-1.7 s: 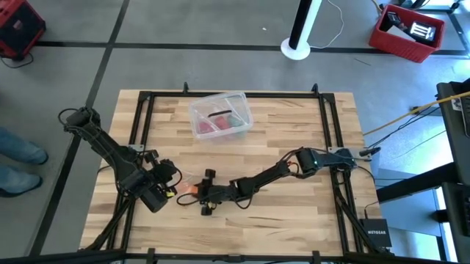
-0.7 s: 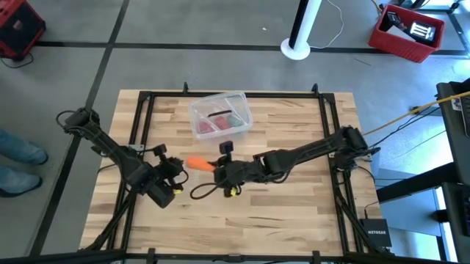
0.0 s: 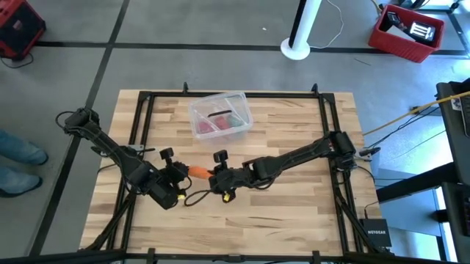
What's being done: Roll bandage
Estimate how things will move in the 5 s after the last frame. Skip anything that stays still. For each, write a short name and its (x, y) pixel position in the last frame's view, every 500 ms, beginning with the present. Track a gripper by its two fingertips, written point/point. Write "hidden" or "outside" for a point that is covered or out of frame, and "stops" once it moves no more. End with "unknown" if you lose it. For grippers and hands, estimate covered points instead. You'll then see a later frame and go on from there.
orange bandage roll: (201, 172) (201, 174) (195, 168) (191, 163) (191, 163) (190, 163) (190, 164) (189, 162) stops
clear plastic bag: (191, 175) (193, 171) (190, 164) (187, 160) (187, 161) (187, 161) (187, 162) (187, 161) stops
robot's left gripper: (191, 166)/(191, 166) (195, 166)/(195, 166) (197, 167)/(197, 167) (203, 172)/(203, 172) (200, 172)/(200, 172) (205, 174)/(206, 175) (195, 168)/(197, 176) (184, 167)/(186, 175) (186, 171)/(185, 178) (186, 164)/(185, 171) (190, 167)/(190, 175)
robot's right gripper: (209, 174)/(208, 171) (210, 180)/(209, 177) (202, 169)/(202, 166) (194, 167)/(195, 164) (200, 169)/(201, 166) (195, 171)/(195, 168) (197, 171)/(197, 168) (197, 168)/(197, 165) stops

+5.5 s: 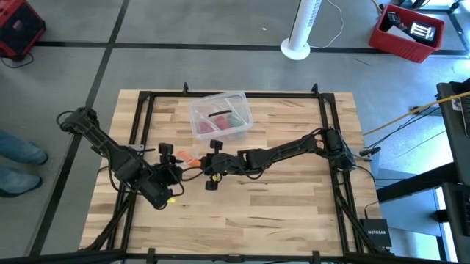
orange bandage roll: (189, 159) (189, 159) (193, 175) (196, 175) (203, 175) (210, 175) (215, 176) stops
clear plastic bag: (187, 158) (187, 158) (192, 175) (195, 175) (202, 175) (209, 175) (213, 175) stops
robot's left gripper: (183, 161)/(183, 168) (185, 160)/(185, 164) (198, 171)/(198, 171) (198, 173)/(198, 174) (193, 171)/(193, 172) (198, 169)/(198, 170) (206, 173)/(206, 174) stops
robot's right gripper: (196, 165)/(197, 162) (196, 165)/(197, 162) (192, 175)/(192, 172) (193, 181)/(193, 172) (214, 186)/(212, 170) (228, 192)/(225, 178) (211, 181)/(210, 168) (211, 184)/(211, 171) (211, 182)/(211, 169) (211, 181)/(211, 171) (211, 183)/(211, 173)

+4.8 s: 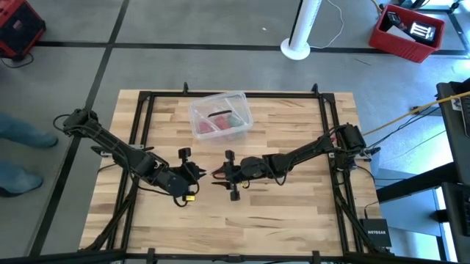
robot's left gripper: (206, 171)/(206, 173) (206, 171)/(206, 173) (206, 171)/(206, 173) (206, 171)/(206, 173) (206, 172)/(206, 173) (206, 172)/(206, 173) (206, 172)/(206, 173) (206, 171)/(206, 173) (199, 171)/(200, 177) (196, 172)/(197, 178) (206, 170)/(206, 176)
robot's right gripper: (212, 183)/(211, 175) (211, 185)/(210, 171) (215, 183)/(213, 170) (217, 174)/(216, 163) (215, 177)/(213, 162) (214, 180)/(212, 166) (213, 177)/(212, 168) (213, 172)/(213, 172) stops

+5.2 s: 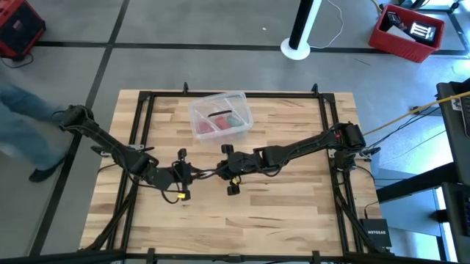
robot's right gripper: (213, 172)/(213, 172) (214, 171)/(213, 168) (212, 172)/(211, 162) (206, 176)/(205, 167) (204, 171)/(204, 169) (205, 171)/(204, 168) (205, 172)/(204, 168) (207, 171)/(206, 170) (212, 171)/(212, 169) stops

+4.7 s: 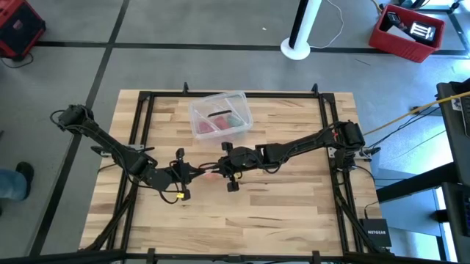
orange bandage roll: (213, 175) (212, 175) (210, 176) (208, 178) (208, 179) (208, 179) (207, 178) (206, 175) (205, 173) (205, 170) (201, 172)
robot's left gripper: (205, 172)/(205, 172) (205, 172)/(205, 172) (204, 171)/(204, 171) (203, 171)/(203, 171) (202, 166)/(203, 171) (204, 163)/(205, 170) (208, 165)/(208, 169) (211, 163)/(211, 163) (208, 159)/(208, 159) (206, 160)/(206, 160) (202, 166)/(202, 166)
robot's right gripper: (212, 171)/(211, 169) (212, 171)/(211, 169) (214, 172)/(213, 170) (214, 172)/(214, 170) (214, 172)/(214, 170) (214, 172)/(214, 170) (214, 171)/(214, 169) (216, 171)/(216, 169) (226, 173)/(226, 171) (229, 171)/(229, 166) (231, 151)/(230, 139)

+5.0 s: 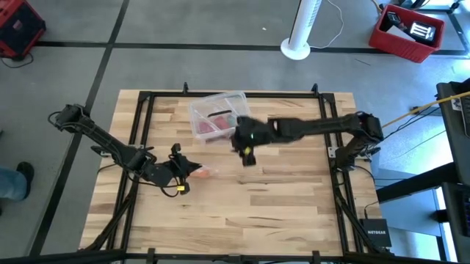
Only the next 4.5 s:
orange bandage roll: (201, 172) (198, 168) (194, 166) (194, 166) (194, 166) (196, 166) (202, 163) (216, 149) (226, 134) (227, 136)
clear plastic bag: (203, 172) (200, 167) (197, 164) (197, 164) (197, 164) (199, 164) (204, 162) (216, 147) (226, 131) (227, 133)
clear lid with black handle: (220, 113) (220, 113) (220, 113) (218, 111) (218, 107) (236, 121) (262, 146) (270, 169) stops
robot's left gripper: (202, 166)/(202, 166) (202, 158)/(202, 158) (199, 156)/(199, 156) (199, 156)/(199, 156) (199, 156)/(199, 156) (199, 156)/(199, 156) (204, 157)/(204, 157) (212, 135)/(212, 135) (219, 119)/(219, 119) (220, 122)/(220, 122)
robot's right gripper: (231, 151)/(230, 139) (226, 115)/(226, 105) (222, 117)/(222, 108) (217, 117)/(217, 110) (217, 111)/(217, 108) (229, 104)/(229, 101) (263, 149)/(263, 147) (267, 170)/(267, 168) (274, 173)/(275, 166) (243, 135)/(246, 121)

